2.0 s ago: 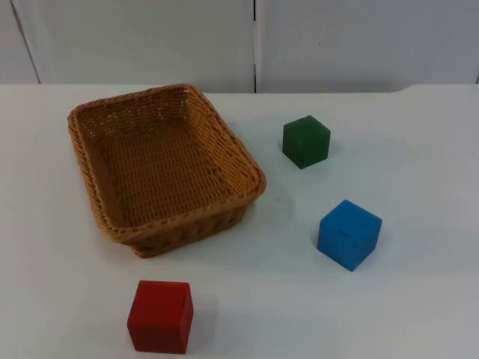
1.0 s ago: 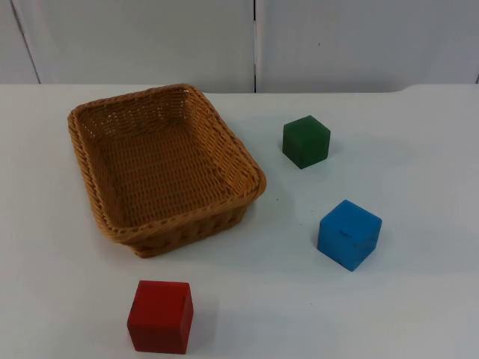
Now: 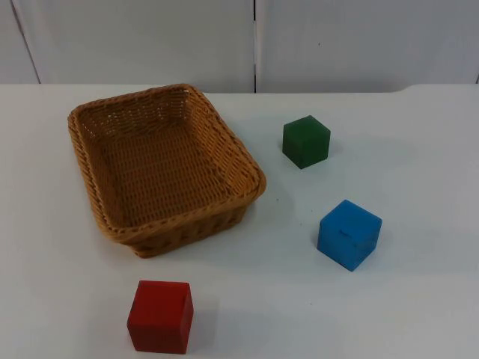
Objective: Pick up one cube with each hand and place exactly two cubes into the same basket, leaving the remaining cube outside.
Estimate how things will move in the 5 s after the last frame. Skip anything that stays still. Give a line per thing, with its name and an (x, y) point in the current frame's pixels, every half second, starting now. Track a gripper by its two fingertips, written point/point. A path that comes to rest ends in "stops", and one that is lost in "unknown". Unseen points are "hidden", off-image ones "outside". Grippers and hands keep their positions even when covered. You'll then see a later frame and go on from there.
robot's left gripper: outside outside outside outside outside outside outside/(2, 201) outside/(27, 229) outside/(83, 237) (68, 279)/(152, 275) (97, 308)/(178, 305)
robot's right gripper: outside outside outside outside outside outside outside outside outside (346, 51)/(395, 37) (314, 76)/(361, 61)

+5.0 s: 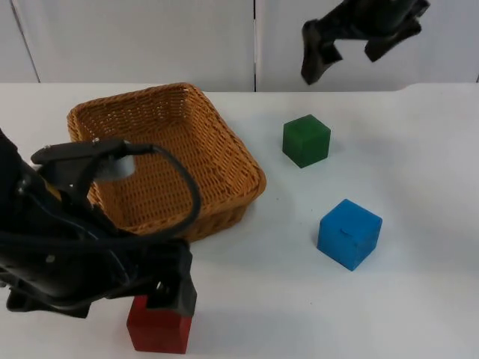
red cube: (160, 316) (160, 316) (160, 316) (160, 316) (160, 316) (152, 318) (146, 300) (145, 254) (145, 209) (153, 173) (155, 158)
green cube: (306, 141) (306, 141) (306, 141) (306, 141) (306, 141) (310, 122) (314, 94) (318, 63) (322, 32) (299, 15) (242, 20)
robot's left gripper: (97, 308)/(178, 305) (100, 303)/(180, 297) (109, 315)/(186, 310) (112, 316)/(188, 313) (113, 313)/(189, 310) (129, 314)/(173, 312) (132, 295)/(176, 292) (126, 193)/(172, 188) (124, 187)/(171, 183) (134, 176)/(179, 174) (162, 158)/(203, 162)
robot's right gripper: (314, 76)/(361, 61) (293, 109)/(342, 95) (286, 92)/(334, 78) (282, 143)/(327, 129) (283, 152)/(325, 138) (292, 149)/(316, 141) (296, 65)/(322, 58) (308, 17)/(336, 10) (308, 19)/(336, 11) (272, 25)/(299, 15) (215, 18)/(243, 6)

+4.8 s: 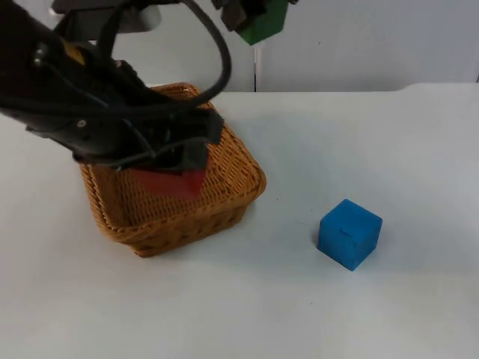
red cube: (167, 160) (138, 156) (146, 173) (155, 190) (156, 191) (159, 201) (162, 202) (164, 200) stops
green cube: (260, 17) (215, 25) (195, 61) (175, 98) (177, 122) (178, 136) (177, 149) (173, 153) stops
robot's left gripper: (153, 158)/(196, 160) (129, 155)/(169, 159) (132, 161)/(169, 171) (146, 180)/(179, 191) (148, 182)/(181, 194) (149, 194)/(182, 205) (150, 194)/(182, 205) (138, 168)/(193, 187) (120, 88)/(184, 105) (85, 14)/(159, 32) (71, 22)/(147, 38)
robot's right gripper: (234, 21)/(262, 10) (191, 24)/(220, 14) (160, 65)/(188, 58) (153, 92)/(179, 86) (154, 119)/(180, 112) (156, 138)/(181, 130) (154, 141)/(183, 131) (151, 125)/(180, 116) (145, 36)/(178, 26) (166, 10)/outside (187, 17)/(221, 5)

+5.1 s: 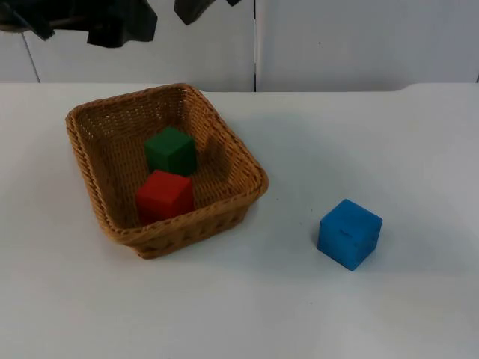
robot's left gripper: (63, 12)/(141, 28) (25, 1)/(110, 17) outside outside outside outside outside outside outside outside outside
robot's right gripper: (190, 16)/(224, 4) outside outside outside (303, 12)/(342, 3) (385, 53)/(423, 37) outside outside outside outside outside

